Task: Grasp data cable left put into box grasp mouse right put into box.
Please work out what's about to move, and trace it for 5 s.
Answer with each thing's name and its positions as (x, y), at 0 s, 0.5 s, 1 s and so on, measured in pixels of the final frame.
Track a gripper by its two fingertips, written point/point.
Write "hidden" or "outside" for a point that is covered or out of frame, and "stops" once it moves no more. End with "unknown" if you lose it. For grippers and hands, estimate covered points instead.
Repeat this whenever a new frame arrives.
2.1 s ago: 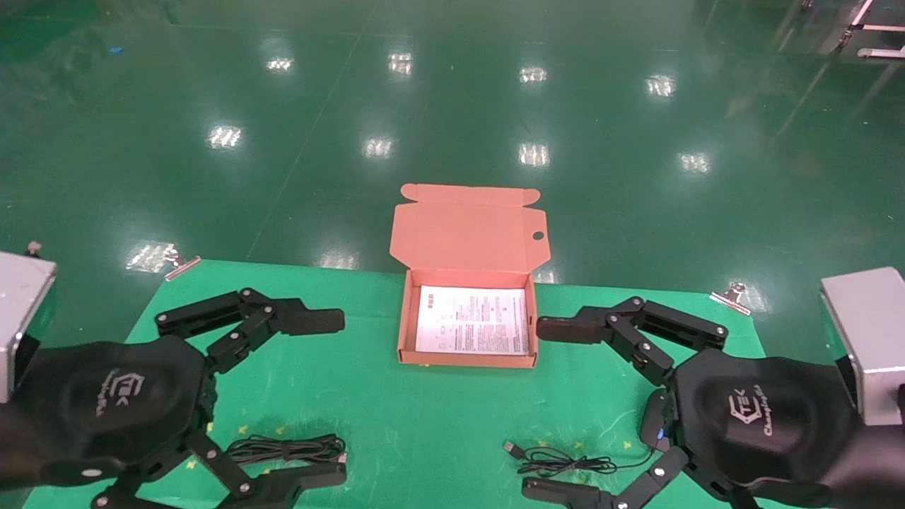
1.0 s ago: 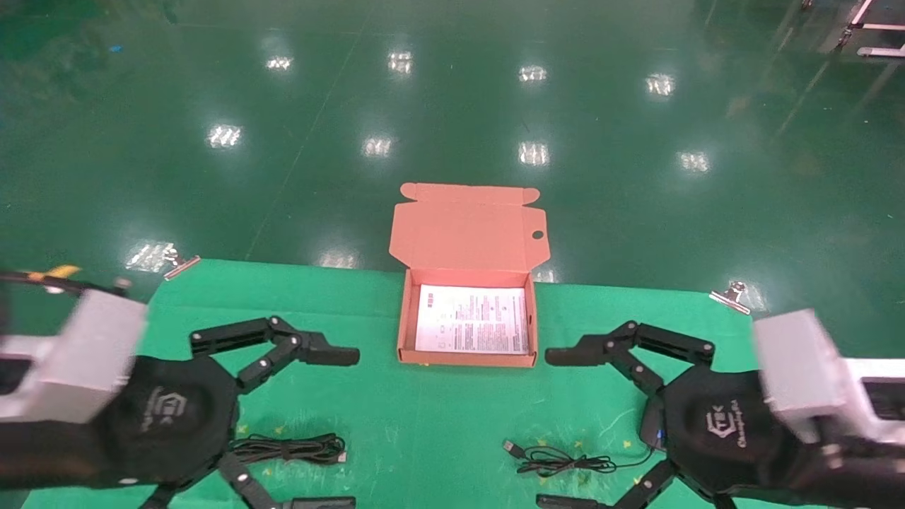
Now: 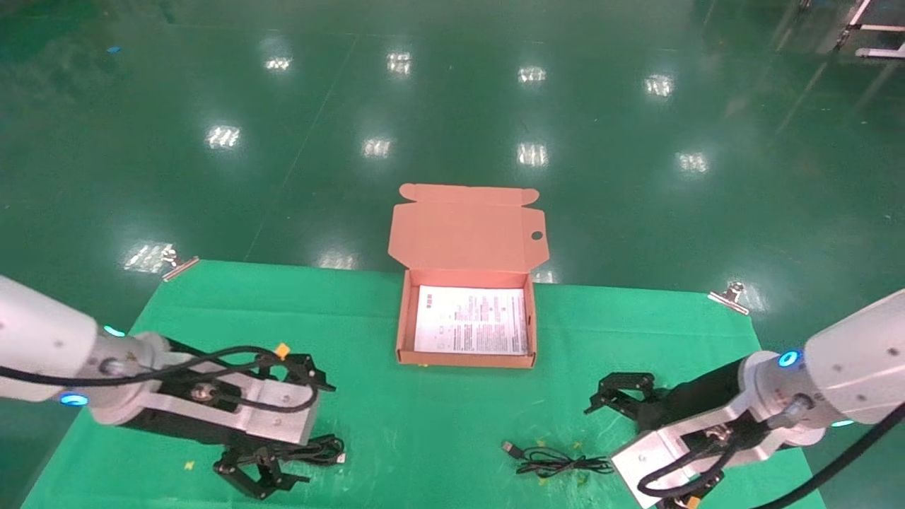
black coiled data cable: (286, 450) (286, 450) (286, 450) (286, 450) (286, 450) (286, 450) (286, 449) (282, 431) (291, 311) (335, 188) (346, 156)
black wired mouse: (660, 420) (660, 420) (660, 420) (660, 420) (660, 420) (660, 420) (660, 420) (658, 421) (610, 319) (545, 221) (509, 209)
robot's left gripper: (303, 482)/(329, 410) (289, 485)/(310, 420) (283, 487)/(297, 427) (273, 481)/(286, 424) (273, 484)/(285, 431) (277, 475)/(286, 437) (282, 463)/(285, 448) (276, 433)/(277, 427) (284, 320)/(284, 314) (327, 196)/(327, 190) (338, 134)/(338, 127)
robot's right gripper: (635, 488)/(594, 424) (630, 508)/(594, 447) outside/(585, 461) (602, 506)/(578, 448) (597, 501)/(575, 448) (591, 494)/(576, 456) (585, 483)/(578, 467) (592, 449)/(590, 444) (610, 271)/(610, 267) (532, 130)/(533, 125) (472, 79)/(473, 73)

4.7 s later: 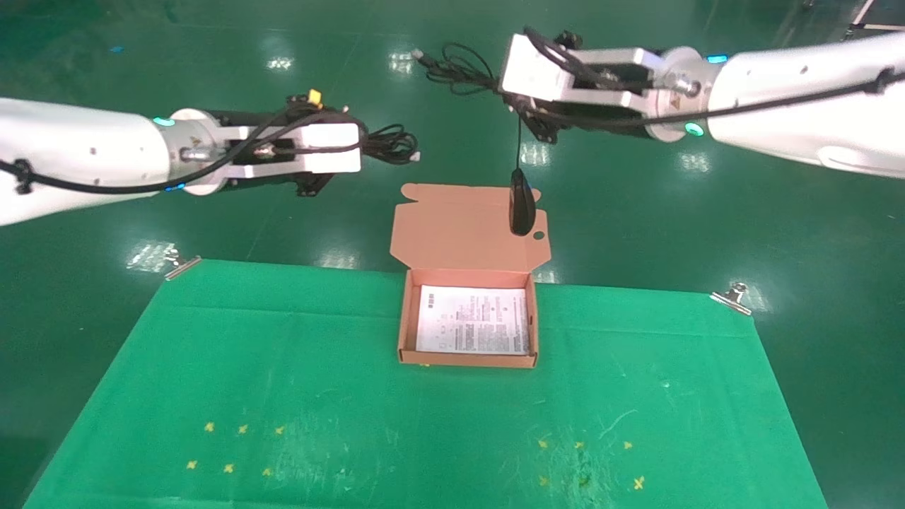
black coiled data cable: (356, 146) (339, 162) (320, 180) (295, 204) (270, 229) (254, 243) (281, 247) (356, 261) (442, 285) (463, 295) (464, 308)
black wired mouse: (522, 202) (501, 214) (480, 231) (462, 268) (444, 306) (433, 330) (436, 335) stops
robot's left gripper: (337, 163)/(336, 156) (333, 138)/(332, 131) (301, 201)/(301, 195) (251, 244)/(251, 239) (237, 256)/(237, 250) (237, 256)/(237, 250) (248, 258)/(248, 252) (316, 261)/(316, 256) (419, 274)/(419, 269) (458, 301)/(459, 296) (455, 301)/(457, 292)
robot's right gripper: (501, 101)/(502, 96) (463, 80)/(464, 75) (451, 139)/(452, 134) (434, 208)/(435, 203) (428, 258)/(428, 254) (457, 296)/(458, 292) (465, 301)/(466, 296) (502, 289)/(508, 274) (582, 278)/(596, 239) (607, 259)/(631, 203) (609, 247)/(633, 190)

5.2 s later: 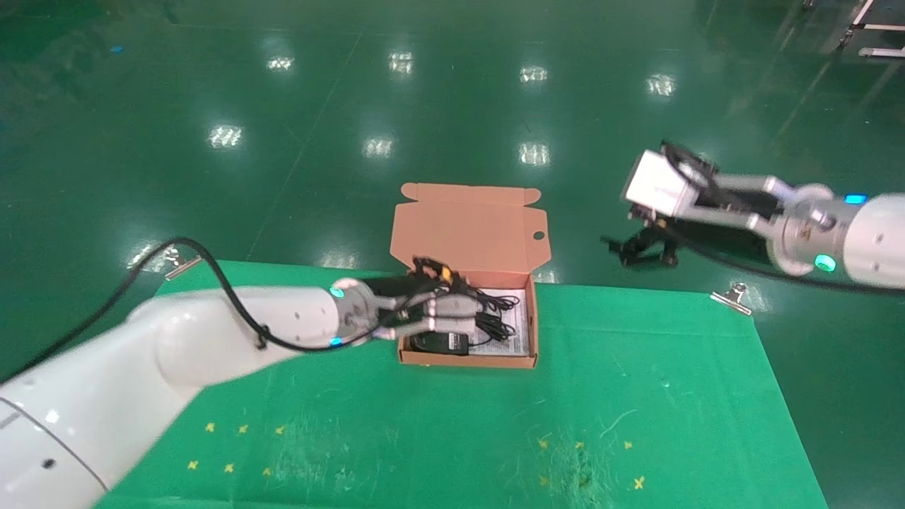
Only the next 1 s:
robot's left gripper: (451, 289)/(452, 273) (439, 292)/(437, 254) (435, 334)/(422, 282)
robot's right gripper: (611, 227)/(635, 166) (609, 227)/(631, 165) (574, 296)/(596, 236)

